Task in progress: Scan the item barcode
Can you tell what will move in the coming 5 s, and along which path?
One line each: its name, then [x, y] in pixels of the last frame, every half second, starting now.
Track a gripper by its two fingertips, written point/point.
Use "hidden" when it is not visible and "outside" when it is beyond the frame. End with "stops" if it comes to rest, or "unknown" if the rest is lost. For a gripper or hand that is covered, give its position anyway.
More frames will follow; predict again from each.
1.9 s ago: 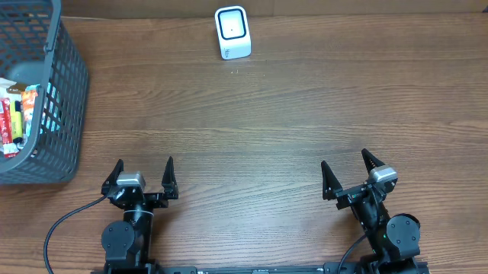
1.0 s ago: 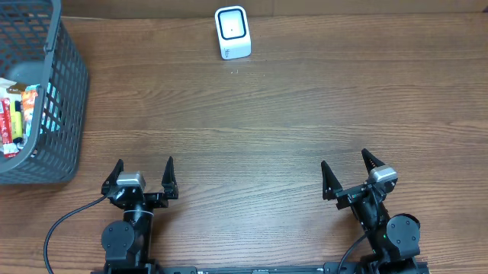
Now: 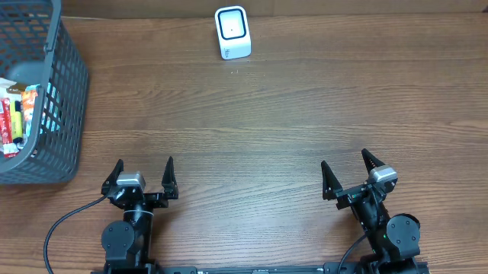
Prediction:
robot's left gripper: [124, 162]/[165, 160] [121, 162]/[162, 160] [121, 162]/[162, 160] [121, 162]/[162, 159] [120, 149]/[166, 153] [93, 153]/[152, 165] [51, 140]/[131, 159] [66, 73]/[138, 93] [29, 52]/[96, 45] outside/[43, 42] outside

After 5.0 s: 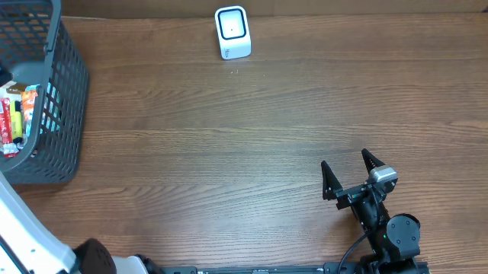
teal wipes packet: [43, 109] [43, 109] [43, 109] [43, 109] [43, 109] [27, 93] [9, 60] [75, 47] [214, 69] [290, 107] [314, 123]
robot's left gripper: outside outside/[13, 77] outside/[34, 87] [30, 113]/[63, 99] [47, 116]/[66, 108] [33, 108]/[52, 100] outside [69, 46]/[95, 39] [214, 69]/[236, 71] [283, 112]/[302, 114] [303, 121]/[323, 123]

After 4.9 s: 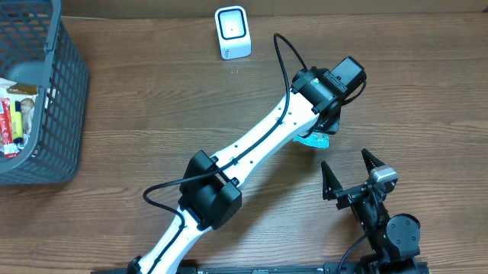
teal wipes packet: [315, 122] [310, 129] [305, 135] [305, 135] [305, 135] [294, 126] [281, 117] [271, 127] [264, 139] [262, 144] [262, 144]
small orange tissue pack: hidden hidden [306, 135] [306, 135] [306, 135] [294, 127] [281, 118] [270, 128] [263, 140] [261, 145] [261, 145]
robot's left gripper: [304, 122]/[324, 124] [298, 129]/[317, 131] [290, 135]/[322, 138] [288, 120]/[326, 127] [292, 130]/[318, 137] [297, 132]/[311, 135] [277, 118]/[291, 120] [257, 123]/[268, 124] [254, 146]/[265, 146] [249, 143]/[273, 143] [246, 140]/[265, 141]

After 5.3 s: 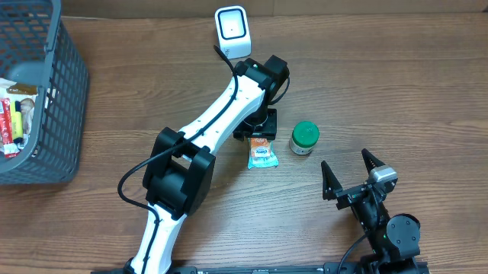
small orange tissue pack: [261, 145] [261, 145] [261, 145] [261, 145] [263, 145] [242, 134] [232, 136] [231, 143] [232, 146] stops
robot's left gripper: [246, 140]/[265, 141] [251, 142]/[269, 143] [253, 141]/[262, 142] [246, 142]/[262, 144] [258, 147]/[266, 148] [249, 137]/[249, 137] [228, 139]/[228, 139] [221, 148]/[233, 149] [216, 149]/[238, 150] [229, 152]/[237, 152] [229, 153]/[242, 153]

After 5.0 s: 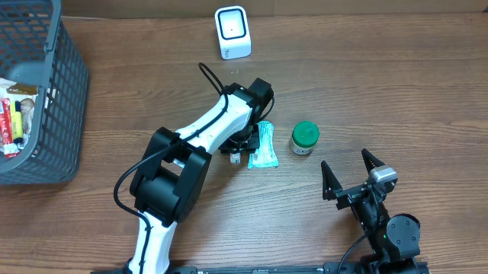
beige and brown snack bag: [20, 116] [20, 116] [20, 116] [20, 116] [20, 116] [20, 116] [20, 116] [21, 117] [27, 123] stops
red stick packet: [7, 127] [7, 127] [7, 127] [7, 127] [7, 127] hidden [7, 127] [9, 129] [18, 135] stops
yellow highlighter: [16, 122] [16, 122] [16, 122] [16, 122] [16, 122] [16, 122] [16, 122] [16, 122] hidden [24, 127] hidden
robot's left gripper: [229, 153]/[242, 153] [236, 153]/[242, 153] [234, 145]/[252, 145] [210, 79]/[232, 78] outside outside/[7, 37] outside/[23, 113] outside/[34, 121] [16, 137]/[50, 126] [15, 136]/[50, 123] outside/[34, 111]

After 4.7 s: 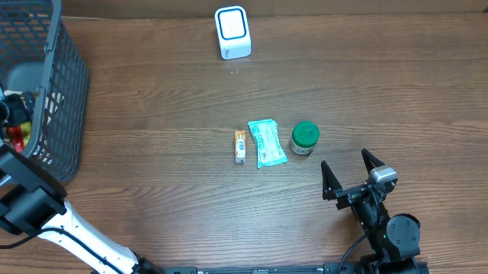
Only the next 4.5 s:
beige and brown snack bag: [28, 125] [29, 123] [30, 125] hidden [65, 65] [123, 89] [185, 123] [218, 145] [223, 148] [208, 141]
red stick packet: [15, 135] [19, 134] [23, 137] hidden [59, 91] [115, 110] [177, 138] [210, 159] [216, 162] [203, 157]
yellow highlighter: [24, 127] hidden hidden hidden [44, 65] hidden hidden hidden hidden hidden
robot's left gripper: [3, 126]/[39, 113] [4, 128]/[40, 116] [32, 130]/[36, 128] [16, 119]/[21, 116] outside [130, 86]/[136, 84] [186, 133]/[191, 132] [213, 149]/[218, 148] [220, 150]/[225, 149] [196, 144]/[201, 143]

